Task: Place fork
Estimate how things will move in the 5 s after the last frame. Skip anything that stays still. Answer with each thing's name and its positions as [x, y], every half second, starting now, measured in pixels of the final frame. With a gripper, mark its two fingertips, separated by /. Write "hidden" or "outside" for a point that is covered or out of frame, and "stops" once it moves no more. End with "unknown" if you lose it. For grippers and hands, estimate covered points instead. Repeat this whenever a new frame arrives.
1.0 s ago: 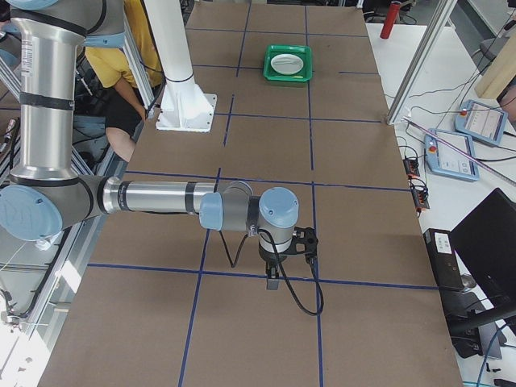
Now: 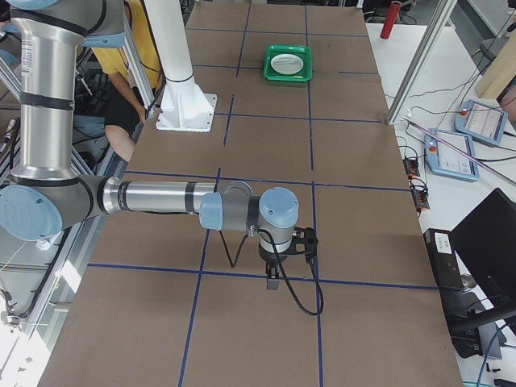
white plastic fork: [287, 63] [287, 63] [287, 63] [287, 63] [287, 63] [287, 63] [288, 61] [290, 56] [293, 45] [293, 47] [293, 51]
right gripper: outside outside outside outside [285, 65]/[287, 61] [285, 65]/[286, 62] [287, 63]/[287, 60] [288, 58]/[289, 55] [291, 48]/[291, 45] [291, 49]/[292, 47] [292, 52]/[293, 49]

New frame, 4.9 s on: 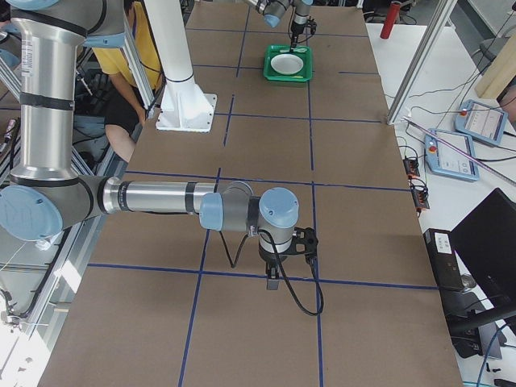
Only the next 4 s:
right gripper: [291, 52]/[292, 50] [296, 47]/[297, 44] [296, 20]/[296, 17] outside outside outside outside outside outside

